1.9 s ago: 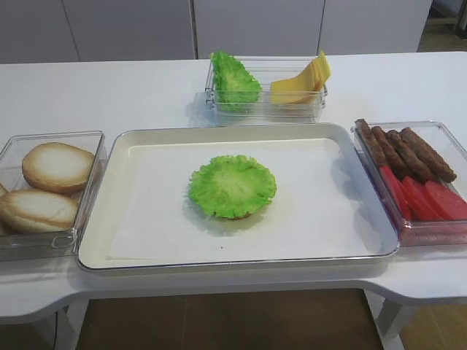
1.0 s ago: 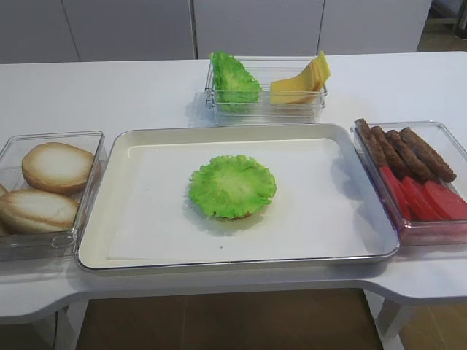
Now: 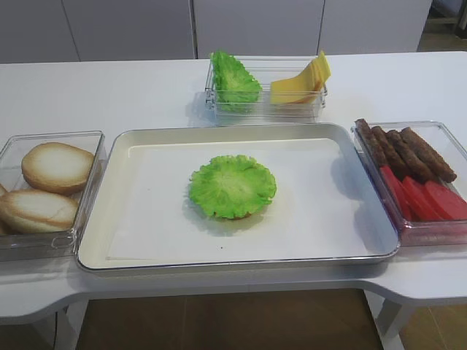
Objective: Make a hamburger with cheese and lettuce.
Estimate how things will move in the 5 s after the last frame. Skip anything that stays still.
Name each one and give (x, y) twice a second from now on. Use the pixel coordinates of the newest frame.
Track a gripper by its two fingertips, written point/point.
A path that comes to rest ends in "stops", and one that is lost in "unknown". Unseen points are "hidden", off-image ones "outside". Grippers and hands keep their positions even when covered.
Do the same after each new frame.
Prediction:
red tomato slice: (396, 194) (396, 194) (396, 194) (397, 195) (400, 197) (400, 197) (399, 196) (399, 196) (399, 196) (398, 191) (411, 167)
robot's right gripper: outside (422, 98)/(458, 96) (380, 153)/(411, 148) (387, 169)/(410, 163) (384, 180)/(406, 174) (379, 186)/(401, 179) (386, 183)/(397, 179) (387, 185)/(397, 182) (390, 184)/(394, 183) (392, 179)/(396, 177) (410, 151)/(414, 150)

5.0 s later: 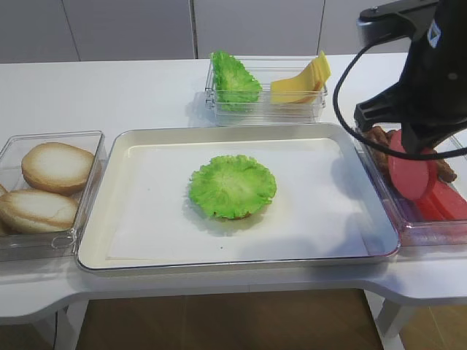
red tomato slice: (412, 165) (429, 143) (342, 104) (268, 96) (264, 120) (239, 142) (237, 147) (236, 159) (236, 169) (233, 174) (230, 182)
robot's right gripper: (412, 149)/(416, 147) (430, 124)/(434, 122) (360, 61)/(365, 59) (262, 82)/(265, 80) (252, 110)/(255, 107) (226, 135)/(227, 132) (224, 140)/(226, 137) (223, 153)/(225, 150) (221, 166)/(222, 163) (215, 181)/(225, 166) (209, 193)/(227, 167)

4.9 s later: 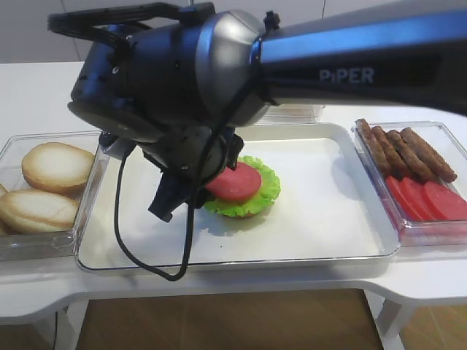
robot's right gripper: (210, 191)/(227, 167) (206, 202)/(225, 175) (213, 181)/(236, 157) (318, 88)/(349, 78) outside outside outside stops

